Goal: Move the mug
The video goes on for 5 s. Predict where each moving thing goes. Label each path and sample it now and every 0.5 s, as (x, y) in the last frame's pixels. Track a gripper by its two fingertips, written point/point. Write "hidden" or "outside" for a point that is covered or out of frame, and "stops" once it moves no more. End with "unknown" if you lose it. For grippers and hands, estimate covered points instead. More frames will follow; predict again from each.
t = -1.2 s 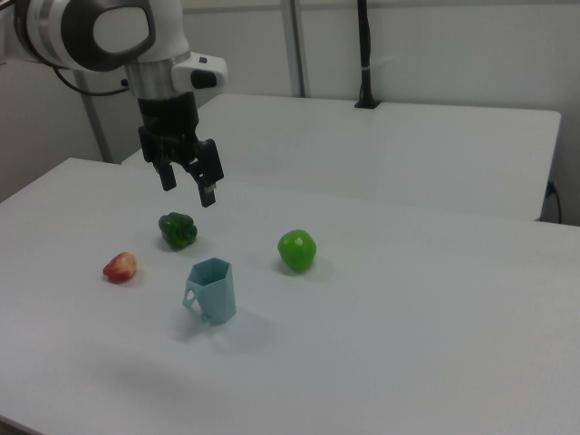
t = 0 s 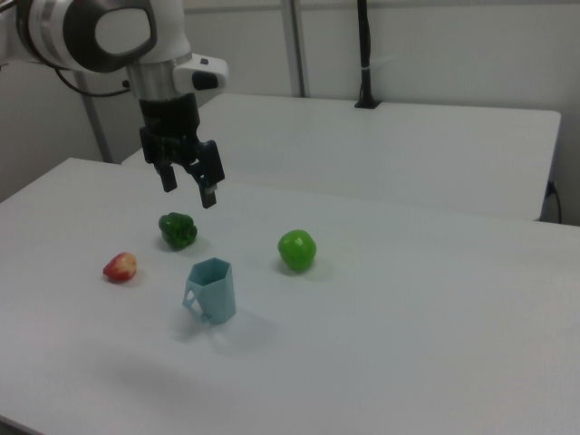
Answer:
gripper: (209, 205)/(173, 191) (216, 214)/(176, 198) (218, 222)/(179, 205) (216, 229)/(177, 212) (208, 245)/(169, 232) (189, 283)/(150, 270) (201, 297)/(165, 282) (209, 314)/(175, 300) (208, 321)/(177, 308) (208, 316)/(189, 308) (208, 313)/(195, 307)

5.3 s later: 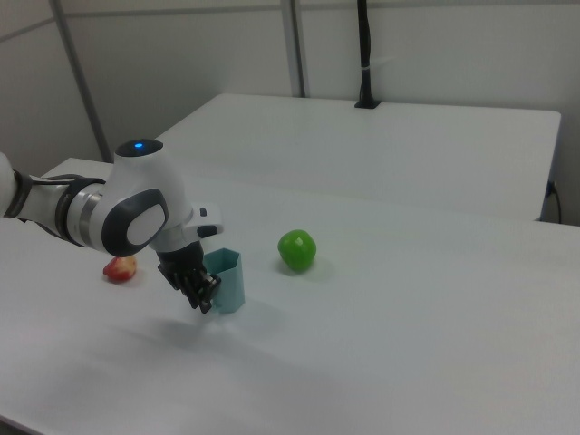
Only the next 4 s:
light blue hexagonal mug: (220, 281) (223, 267) (236, 253) (282, 237) (306, 252) (330, 268) (348, 280) stops
gripper: (206, 310)/(198, 307) (208, 302)/(199, 298) (213, 280)/(204, 277) (262, 266)/(254, 261) (289, 282)/(282, 276) (308, 300)/(301, 293) (325, 305)/(319, 299) (328, 308)/(314, 292) (317, 292)/(292, 268)

